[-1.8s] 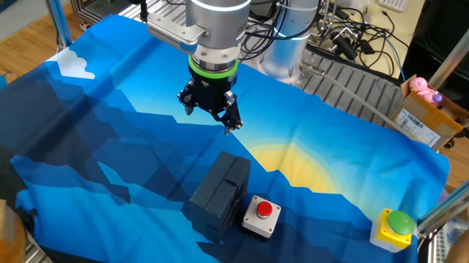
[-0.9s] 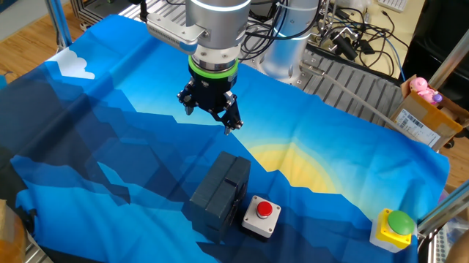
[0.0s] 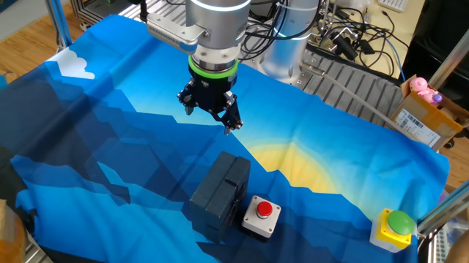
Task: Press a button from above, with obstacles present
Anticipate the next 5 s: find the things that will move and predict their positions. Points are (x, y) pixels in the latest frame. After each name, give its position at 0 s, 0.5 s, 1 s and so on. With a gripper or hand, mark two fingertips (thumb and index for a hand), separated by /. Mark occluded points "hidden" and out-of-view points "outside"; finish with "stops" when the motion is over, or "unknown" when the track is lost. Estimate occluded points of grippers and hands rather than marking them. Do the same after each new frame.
red push button in white box: (261, 218) (261, 218) (261, 218) (261, 218) (261, 218) (261, 218) (261, 218) (261, 218) hidden (221, 148) (205, 160)
human hand: outside outside outside outside outside outside (399, 158)/(389, 148) (305, 209)/(279, 185) (276, 190)/(254, 168) (244, 161)/(226, 138) (239, 173)/(217, 145)
gripper: (227, 132)/(191, 114) (229, 132)/(195, 115) (225, 130)/(210, 121) (220, 128)/(220, 127) (237, 142)/(237, 142) (248, 167)/(248, 167) (262, 190)/(262, 190) (262, 198)/(262, 198) stops

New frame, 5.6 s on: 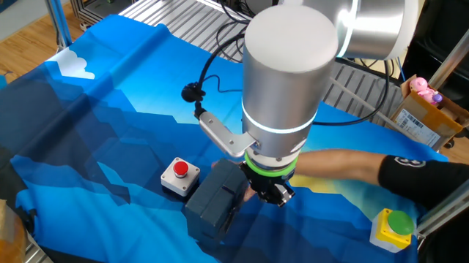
human hand: (245, 199)/(213, 166) (269, 171)/(251, 155) (350, 155)/(343, 147) (395, 178)/(387, 176) (379, 186)/(372, 189) (366, 188)/(361, 194) stops
gripper: (265, 197)/(265, 197) (264, 198)/(264, 198) (264, 198)/(264, 198) (265, 198)/(265, 198) (259, 180)/(259, 180) (235, 165)/(235, 165) (193, 160)/(193, 160) (176, 173)/(176, 173) (175, 170)/(175, 170) (176, 172)/(176, 172) (179, 170)/(179, 170)

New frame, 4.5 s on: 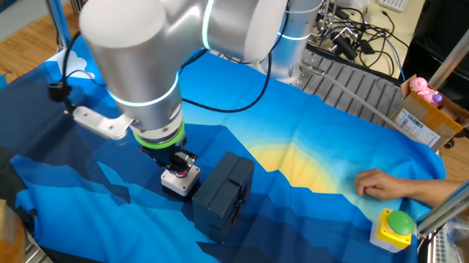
green push button in yellow box: (392, 230) (392, 230) (392, 230) (392, 230) (392, 230) (392, 230) (392, 230) (392, 230) (392, 230) (392, 234) (388, 251)
human hand: (366, 190)/(361, 195) (366, 190)/(361, 195) (366, 190)/(361, 195) (366, 190)/(361, 195) (366, 190)/(361, 195) (366, 190)/(361, 195) (366, 190)/(361, 195) (366, 190)/(361, 195) (366, 190)/(361, 195) (400, 218)/(370, 219) (410, 250)/(369, 250)
gripper: (175, 172)/(175, 172) (179, 169)/(179, 169) (184, 170)/(184, 170) (182, 171)/(182, 171) (181, 170)/(181, 170) (182, 172)/(182, 172) (182, 170)/(182, 170) (180, 172)/(180, 172) (180, 171)/(180, 171) (183, 168)/(183, 168) (184, 166)/(184, 166)

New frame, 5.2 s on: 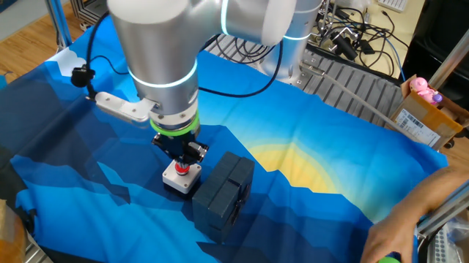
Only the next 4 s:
human hand: (406, 262)/(365, 262) (361, 221)/(353, 216) (333, 216)/(326, 213) (336, 217)/(328, 212) (339, 217)/(330, 212) (339, 217)/(331, 213) (334, 216)/(328, 213) (329, 216)/(324, 212) (328, 218)/(324, 213)

